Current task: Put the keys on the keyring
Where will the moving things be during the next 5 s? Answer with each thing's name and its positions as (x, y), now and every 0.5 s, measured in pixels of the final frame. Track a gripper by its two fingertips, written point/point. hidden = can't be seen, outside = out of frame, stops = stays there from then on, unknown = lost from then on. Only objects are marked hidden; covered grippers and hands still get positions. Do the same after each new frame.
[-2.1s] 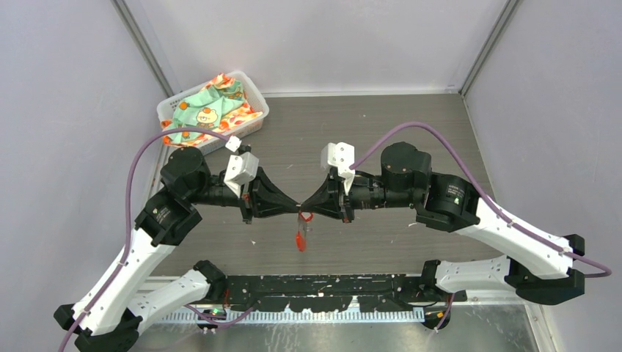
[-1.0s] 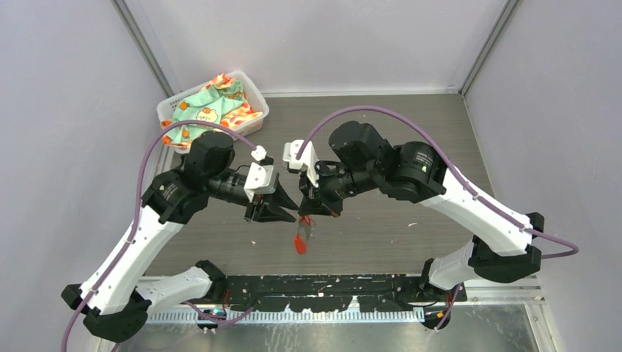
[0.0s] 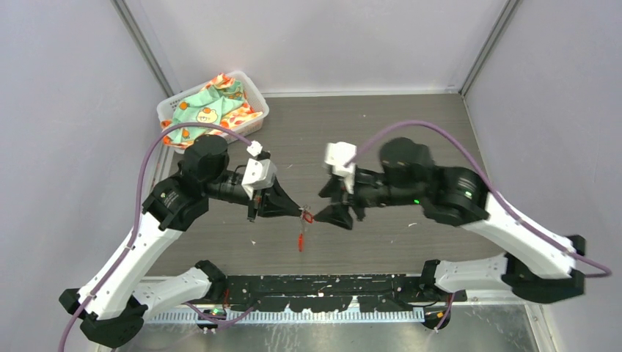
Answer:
key with red tag: (308, 217) (315, 206) (316, 209) (314, 213) (311, 209) (310, 209) (310, 209) (309, 215) stops
robot's left gripper: (301, 212)/(301, 212) (307, 201)/(307, 202) (305, 204)/(305, 205) (306, 199)/(305, 200) (305, 198)/(305, 199) (305, 198)/(305, 199) (305, 199)/(305, 200) (303, 197)/(301, 214) (300, 204)/(299, 210) (301, 210)/(301, 211) (304, 208)/(304, 208)
robot's right gripper: (315, 217)/(318, 195) (314, 212)/(320, 189) (312, 203)/(312, 201) (309, 209)/(309, 207) (312, 214)/(314, 201) (314, 204)/(316, 191) (304, 200)/(304, 197) (304, 200)/(304, 200) (305, 207)/(305, 207) (303, 208)/(303, 208) (304, 208)/(307, 195)

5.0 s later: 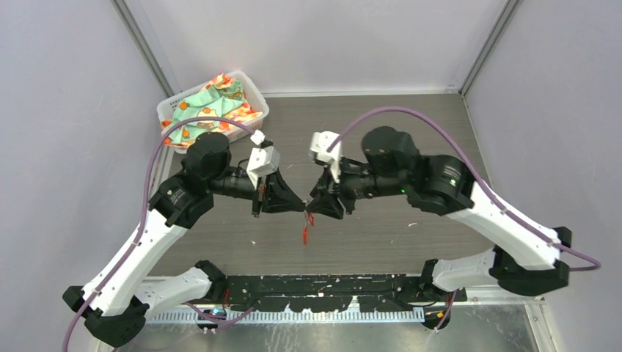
metal keyring holder with red handle: (305, 223) (306, 218) (295, 217) (300, 219) (303, 215) (307, 209) (306, 210) (306, 208) (308, 206) (307, 214) (306, 222)
key with red tag: (311, 219) (314, 209) (308, 211) (309, 209) (310, 205) (311, 197) (311, 197) (311, 197) (309, 198) (307, 217) (304, 236)
robot's left gripper: (305, 206)/(305, 207) (308, 197)/(308, 198) (307, 197)/(307, 198) (306, 200)/(306, 201) (305, 199)/(305, 199) (303, 186)/(303, 186) (303, 185)/(303, 186) (303, 183)/(303, 184) (299, 185)/(299, 186) (291, 201)/(289, 223) (303, 182)/(307, 207)
robot's right gripper: (307, 208)/(310, 195) (318, 205)/(320, 196) (310, 205)/(310, 205) (313, 204)/(313, 204) (315, 208)/(322, 187) (322, 220)/(334, 196) (305, 217)/(314, 193) (304, 212)/(306, 206) (321, 211)/(321, 211) (335, 176)/(335, 176) (320, 185)/(320, 185)

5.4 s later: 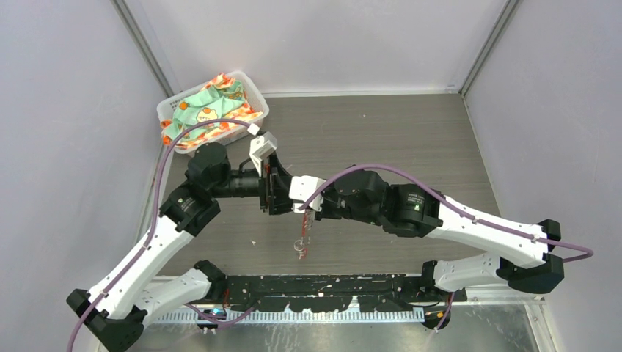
metal keyring holder with red handle: (305, 229) (308, 230) (300, 238) (289, 236) (281, 237) (292, 248) (295, 243) (279, 236) (299, 275) (297, 295) (297, 295)
key with red tag: (302, 253) (319, 269) (309, 279) (279, 280) (261, 272) (301, 279) (328, 261) (295, 234) (327, 278) (338, 280) (338, 280)
robot's left gripper: (307, 191)/(309, 202) (291, 199)/(288, 222) (297, 200)/(295, 213) (294, 209)/(294, 210) (289, 216)/(289, 216) (289, 232)/(289, 233) (292, 230)/(292, 231) (287, 226)/(286, 227) (287, 225)/(287, 226) (270, 202)/(272, 208) (249, 185)/(259, 199)
robot's right gripper: (310, 195)/(310, 195) (308, 203)/(308, 203) (296, 210)/(296, 210) (292, 212)/(292, 212) (289, 221)/(291, 204) (304, 220)/(307, 201) (307, 219)/(311, 204) (306, 222)/(310, 206) (302, 221)/(304, 206) (298, 245)/(303, 230) (299, 279)/(300, 258)

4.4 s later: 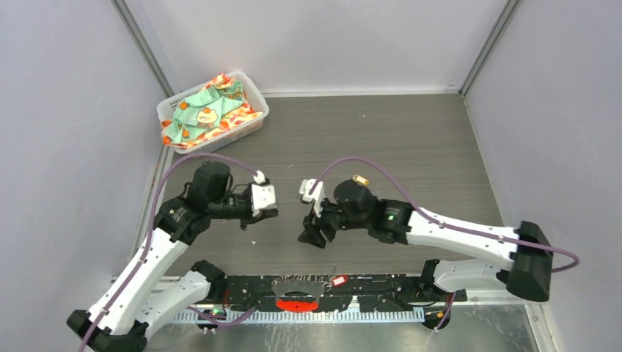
metal keyring holder with red handle: (297, 295) (297, 295) (297, 295) (301, 278) (304, 261) (307, 244) (307, 243) (307, 243) (307, 243) (306, 242) (299, 233)
key with red tag: (338, 280) (338, 280) (338, 280) (330, 281) (322, 281) (314, 282) (314, 282) (314, 282) (314, 282) (314, 281) (312, 269)
robot's left gripper: (277, 212)/(277, 214) (249, 184)/(260, 198) (247, 185)/(258, 199) (246, 182)/(257, 196) (248, 188)/(258, 203) (246, 176)/(259, 193) (238, 171)/(255, 186) (234, 173)/(253, 189) (233, 172)/(253, 189) (233, 173)/(253, 190) (247, 176)/(261, 203)
robot's right gripper: (299, 239)/(304, 224) (299, 278)/(301, 257) (304, 280)/(305, 267) (310, 264)/(310, 264) (321, 255)/(326, 240) (301, 188)/(322, 177) (312, 192)/(337, 188) (311, 216)/(323, 213) (310, 218)/(319, 216) (314, 218)/(314, 218) (301, 205)/(301, 205)

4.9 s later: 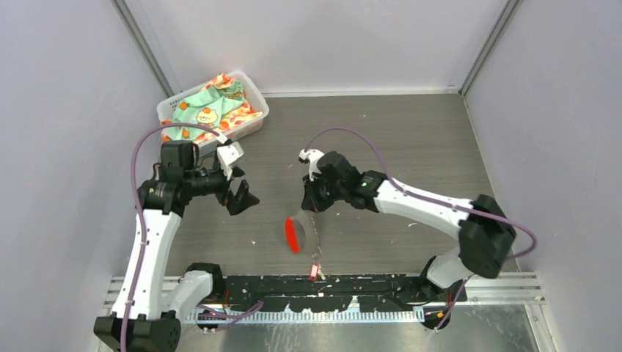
metal keyring holder with red handle: (301, 233) (283, 230) (288, 237) (292, 243) (287, 239) (274, 229) (288, 228) (286, 240) (275, 226) (282, 229) (283, 227)
key with red tag: (315, 272) (292, 250) (300, 265) (305, 273) (292, 252) (269, 237) (299, 240) (291, 248) (272, 238) (293, 244) (291, 239)
robot's left gripper: (244, 174)/(259, 200) (267, 195)/(270, 214) (278, 203)/(277, 222) (280, 209)/(279, 219) (279, 213)/(279, 214) (279, 212)/(279, 213) (279, 209)/(279, 210) (274, 215)/(274, 215) (274, 214)/(274, 215) (277, 209)/(277, 210) (278, 209)/(278, 210)
robot's right gripper: (304, 207)/(304, 207) (288, 209)/(288, 209) (285, 218)/(285, 218) (280, 216)/(280, 216) (280, 213)/(280, 213) (275, 214)/(276, 209) (288, 223)/(292, 189) (303, 216)/(315, 187) (304, 209)/(312, 182) (292, 218)/(297, 190) (287, 221)/(287, 201)

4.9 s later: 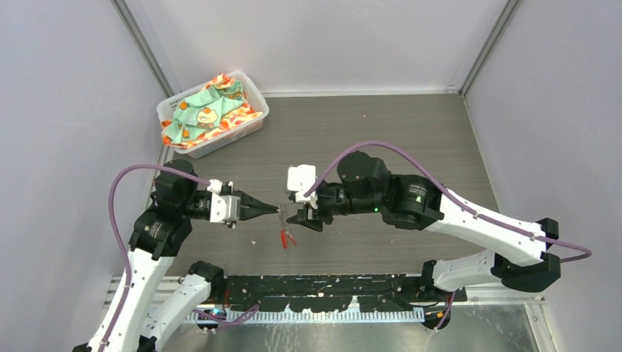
key with red tag: (293, 239) (279, 235) (290, 254) (306, 252) (304, 253) (291, 242) (296, 254) (285, 240) (286, 226) (284, 242) (287, 253)
robot's right gripper: (288, 220)/(289, 199) (281, 214)/(281, 206) (279, 211)/(279, 211) (285, 209)/(285, 209) (280, 206)/(280, 206) (278, 208)/(278, 208) (278, 210)/(278, 210) (286, 224)/(292, 197) (320, 187)/(344, 170) (350, 179)/(374, 179) (345, 181)/(360, 179)

